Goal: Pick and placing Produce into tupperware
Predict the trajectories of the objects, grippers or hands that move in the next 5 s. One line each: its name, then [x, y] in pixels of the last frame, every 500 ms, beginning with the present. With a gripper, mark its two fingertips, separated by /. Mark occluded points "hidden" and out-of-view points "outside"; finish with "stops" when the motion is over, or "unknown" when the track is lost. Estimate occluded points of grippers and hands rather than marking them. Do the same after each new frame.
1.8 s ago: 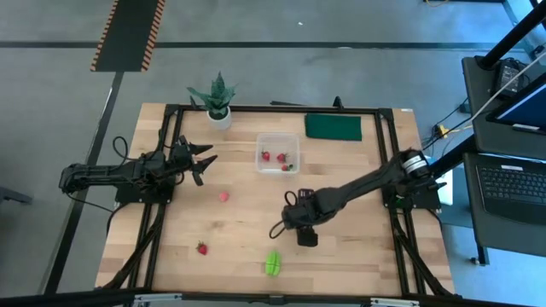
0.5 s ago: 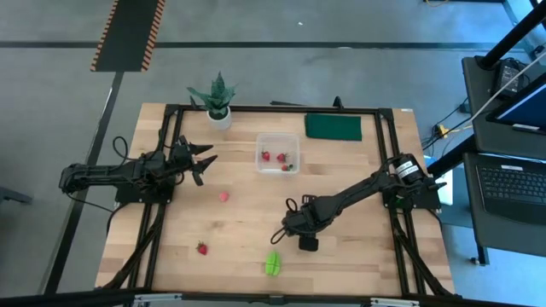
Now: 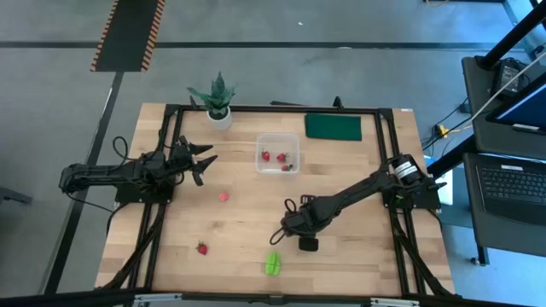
robot's left gripper: [213, 146]/[217, 155] [213, 146]/[217, 155] [213, 146]/[217, 155] [213, 146]/[217, 155] [213, 146]/[217, 155] [213, 146]/[217, 155] [213, 146]/[217, 155] [212, 143]/[216, 156] [210, 142]/[212, 158] [222, 161]/[222, 178] [225, 187]/[223, 203]
robot's right gripper: [303, 230]/[304, 221] [286, 211]/[285, 202] [268, 142]/[270, 133] [279, 148]/[282, 140] [281, 159]/[283, 151] [278, 160]/[281, 151] [275, 155]/[279, 144] [310, 148]/[316, 136] [314, 159]/[319, 148] stops

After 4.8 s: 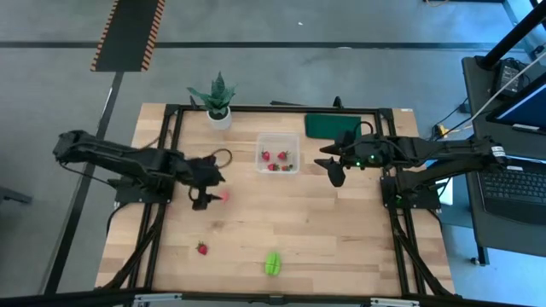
small pink fruit: [224, 196] [224, 196] [224, 196] hidden hidden [255, 184] [264, 153] hidden hidden [274, 159] [274, 159]
robot's left gripper: [225, 181]/[223, 198] [224, 189]/[223, 205] [225, 191]/[226, 206] [225, 193]/[226, 204] [225, 195]/[226, 203] [244, 194]/[245, 201] [270, 140]/[272, 147] [275, 143]/[278, 149] [275, 151]/[278, 158] [278, 142]/[283, 152] [254, 151]/[254, 166]

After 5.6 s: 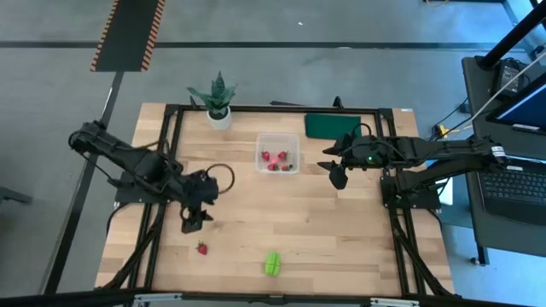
red strawberry: [201, 248] [201, 248] hidden hidden hidden hidden hidden hidden hidden [271, 142] [275, 152]
robot's left gripper: [214, 204]/[213, 218] [213, 226]/[206, 239] [210, 239]/[201, 251] [208, 241]/[199, 252] [207, 242]/[198, 253] [209, 245]/[201, 254] [208, 245]/[202, 254] [208, 244]/[204, 252] [232, 207]/[230, 215] [270, 140]/[273, 149] [277, 149]/[279, 156]

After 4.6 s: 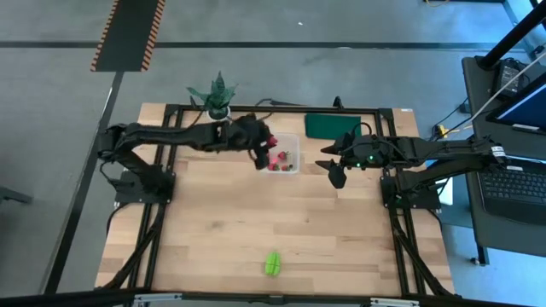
red strawberry: [271, 142] [276, 155] [280, 156] [283, 159] [285, 161] stops
robot's left gripper: [273, 137]/[276, 145] [276, 151]/[278, 158] [279, 148]/[282, 156] [286, 140]/[290, 150] [284, 171]/[282, 187] [283, 198]/[278, 222] [275, 216]/[262, 236] [267, 219]/[264, 240] [280, 237]/[285, 256] [264, 244]/[277, 257] [269, 240]/[274, 260]
robot's right gripper: [316, 162]/[321, 151] [316, 162]/[321, 151] [317, 163]/[321, 151] [317, 163]/[321, 151] [317, 164]/[322, 153] [316, 163]/[320, 152] [316, 163]/[321, 152] [316, 165]/[320, 155] [323, 177]/[324, 164] [327, 180]/[327, 167] [327, 180]/[327, 167]

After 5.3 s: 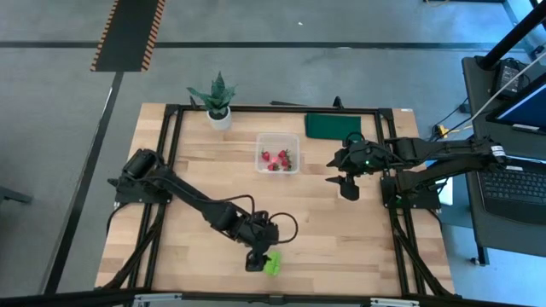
robot's left gripper: [273, 237]/[271, 258] [277, 247]/[260, 259] [281, 250]/[263, 257] [280, 254]/[263, 260] [282, 257]/[265, 265] [280, 258]/[263, 265] [282, 259]/[265, 264] [283, 263]/[266, 268] stops

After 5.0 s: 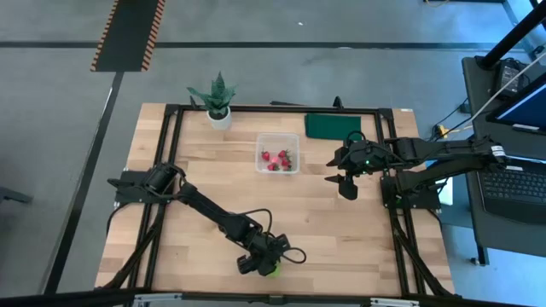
green starfruit: [274, 265] [281, 253] [288, 241] [286, 197] [285, 152] [284, 147] [283, 153] [282, 158] [276, 160] stops
robot's left gripper: [280, 261]/[268, 268] [282, 256]/[271, 263] [290, 233]/[285, 244] [290, 172]/[294, 185] [280, 140]/[287, 149] [279, 153]/[284, 161] [279, 151]/[284, 160] [279, 151]/[284, 160] [279, 145]/[286, 159] [247, 114]/[253, 135] [214, 134]/[218, 153]
robot's right gripper: [326, 179]/[327, 166] [326, 179]/[327, 166] [326, 179]/[327, 166] [325, 179]/[327, 167] [325, 179]/[327, 166] [324, 178]/[326, 166] [324, 178]/[326, 166] [324, 178]/[326, 166] [323, 177]/[325, 165] [344, 149]/[347, 134] [350, 153]/[353, 140]

